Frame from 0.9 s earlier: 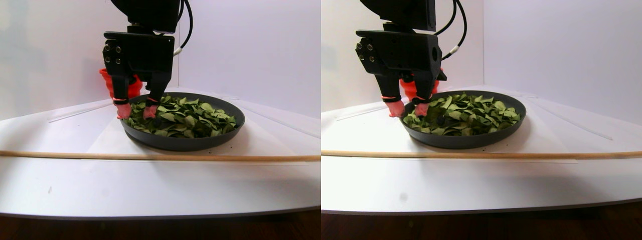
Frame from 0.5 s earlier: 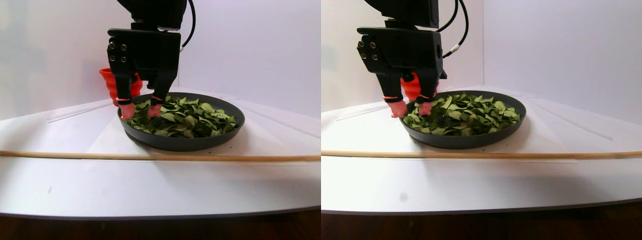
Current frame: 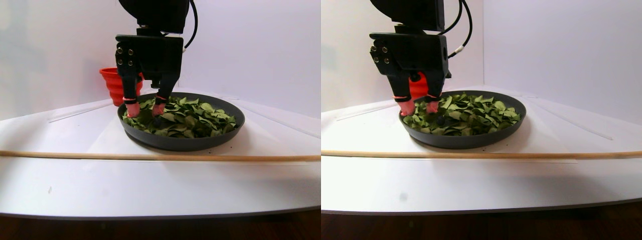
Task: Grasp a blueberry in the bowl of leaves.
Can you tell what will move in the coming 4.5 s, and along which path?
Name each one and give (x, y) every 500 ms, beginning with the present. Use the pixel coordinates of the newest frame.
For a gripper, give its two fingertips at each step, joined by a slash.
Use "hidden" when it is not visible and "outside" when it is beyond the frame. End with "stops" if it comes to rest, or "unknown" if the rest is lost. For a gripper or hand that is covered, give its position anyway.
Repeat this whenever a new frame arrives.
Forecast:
black gripper with pink fingertips: (133, 116)/(157, 114) (138, 120)/(159, 119) (144, 123)/(164, 121) (146, 124)/(167, 122) stops

